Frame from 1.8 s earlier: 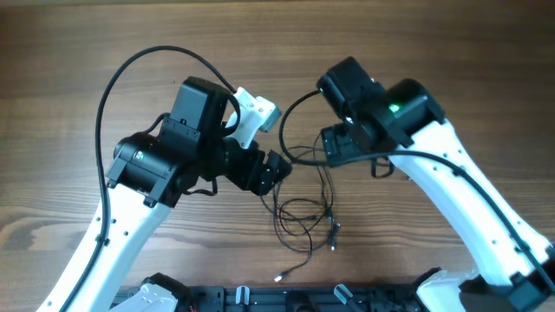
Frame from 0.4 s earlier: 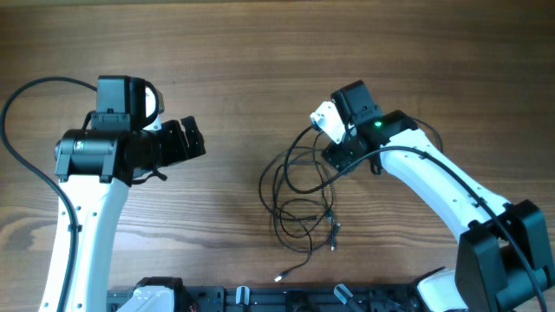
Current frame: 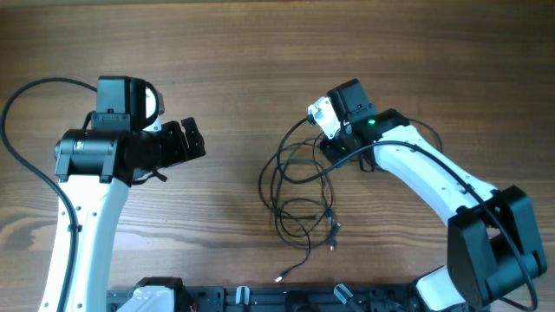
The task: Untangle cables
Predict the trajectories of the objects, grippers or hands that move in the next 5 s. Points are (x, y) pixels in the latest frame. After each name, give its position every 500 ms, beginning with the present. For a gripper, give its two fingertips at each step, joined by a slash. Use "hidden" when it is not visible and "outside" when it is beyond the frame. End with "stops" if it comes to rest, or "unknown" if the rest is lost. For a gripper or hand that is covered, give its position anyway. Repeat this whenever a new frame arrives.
black cable 1: (302, 194) (316, 149) (330, 103) (388, 81) (480, 112) (544, 139) (542, 149) (533, 142) (529, 138) hidden hidden
black cable 2: (300, 208) (306, 174) (312, 139) (292, 127) (286, 128) stops
black cable 3: (298, 202) (291, 168) (284, 135) (270, 116) stops
robot's left gripper: (158, 156)/(202, 141) (158, 156)/(202, 141) (159, 159)/(203, 145) (160, 160)/(204, 146) (161, 161)/(205, 148) (165, 164)/(209, 153) stops
robot's right gripper: (329, 145)/(332, 143) (327, 142)/(328, 142) (324, 25)/(324, 25) outside outside outside outside outside (499, 122)/(499, 122) (499, 114)/(499, 114) (526, 135)/(526, 135)

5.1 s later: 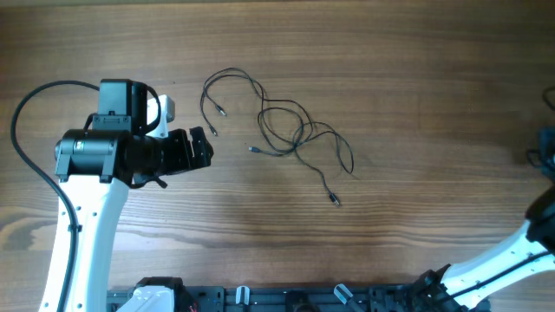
black cable 2: (286, 128) (286, 128) (286, 128) (286, 128) (286, 128) (284, 128) (278, 124) (271, 116) (276, 117) (282, 121) (290, 128)
robot's right gripper: (551, 152)/(551, 152) (502, 103)/(503, 105) (384, 85)/(394, 89) (369, 122)/(374, 130) (324, 171)/(335, 172) (324, 190)/(335, 195) (314, 174)/(321, 174) (290, 167)/(298, 167) (308, 137)/(337, 130) (344, 175)/(369, 173) (335, 136)/(377, 133)

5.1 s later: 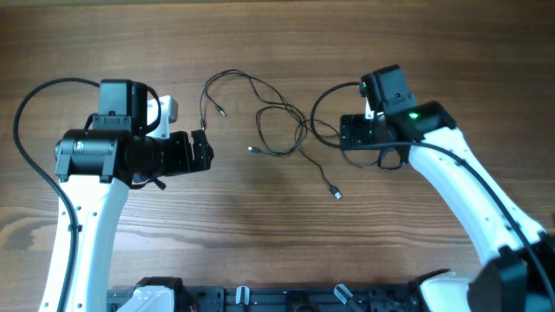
black cable 2: (290, 128) (289, 127) (288, 127) (289, 121) (325, 41) (423, 98) (502, 58) (530, 108) (540, 146) (538, 150) (539, 152)
robot's left gripper: (167, 162)/(212, 154) (167, 163)/(212, 155) (167, 163)/(212, 155) (167, 163)/(212, 155) (167, 163)/(212, 155) (167, 164)/(212, 155) (167, 166)/(212, 157) (171, 170)/(215, 161) (172, 170)/(215, 161) (172, 165)/(215, 156) (161, 155)/(203, 142)
robot's right gripper: (345, 133)/(384, 132) (353, 142)/(381, 171) (356, 147)/(377, 170) (368, 156)/(368, 156) outside outside outside outside outside (376, 83)/(403, 88) (300, 125)/(339, 121)

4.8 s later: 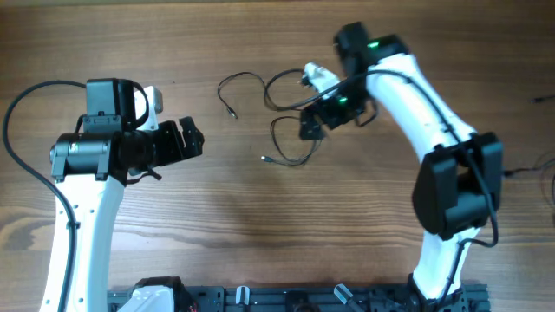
black cable 3: (276, 120) (276, 120) (276, 120) (276, 120) hidden hidden (543, 179) stops
robot's left gripper: (160, 152)/(202, 139) (162, 155)/(204, 143) (162, 155)/(205, 143) (162, 157)/(205, 145) (163, 161)/(205, 149) stops
robot's right gripper: (302, 136)/(331, 120) (302, 135)/(342, 136) (311, 155)/(341, 153) (300, 140)/(323, 141) (342, 151)/(342, 151) outside outside (517, 215)/(517, 215) (542, 244)/(542, 244) outside outside

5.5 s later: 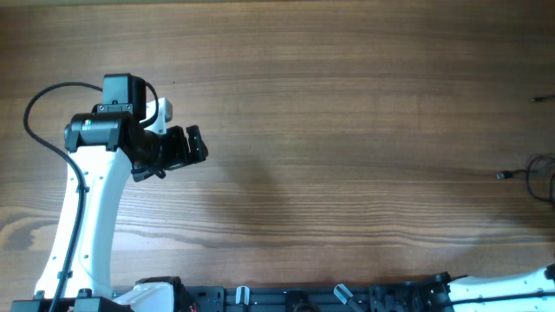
black cable 2: (539, 152) (519, 82) (516, 83) (514, 84) (516, 85) (527, 83) (539, 83) (549, 87) (549, 87) (549, 87) hidden
black cable 3: (543, 179) (527, 104) (527, 104) (526, 105) (527, 106) (534, 105) (540, 104) (546, 106) (546, 106) (546, 106) hidden
robot's left gripper: (165, 166)/(207, 153) (165, 170)/(207, 157) (165, 166)/(207, 153) (167, 166)/(208, 153) (170, 167)/(210, 153) (170, 164)/(210, 151) (170, 164)/(211, 151) (170, 164)/(211, 151) (170, 164)/(211, 151) (170, 163)/(211, 150) (183, 166)/(222, 157)
robot's right gripper: outside (522, 121)/(522, 121) outside (459, 115)/(459, 115) (480, 40)/(481, 40) (468, 85)/(474, 88) (493, 93)/(527, 114) (550, 125)/outside (525, 57)/outside (364, 33)/(404, 30) (404, 82)/(464, 68)

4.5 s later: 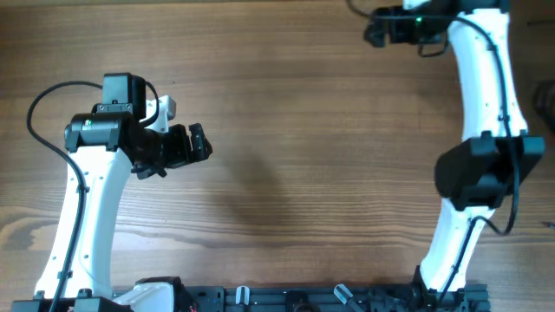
robot's left gripper: (170, 163)/(211, 150) (183, 166)/(222, 157) (156, 177)/(206, 187) (142, 193)/(196, 204) (144, 198)/(197, 207) (144, 198)/(198, 209) (145, 202)/(199, 212) (145, 203)/(199, 213) (145, 203)/(199, 213) (146, 205)/(199, 215) (141, 275)/(194, 287)
robot's right gripper: (364, 33)/(404, 30) (404, 82)/(464, 68) (495, 264)/outside outside outside outside (440, 176)/(504, 154) (401, 159)/(440, 153) (398, 161)/(436, 158) stops

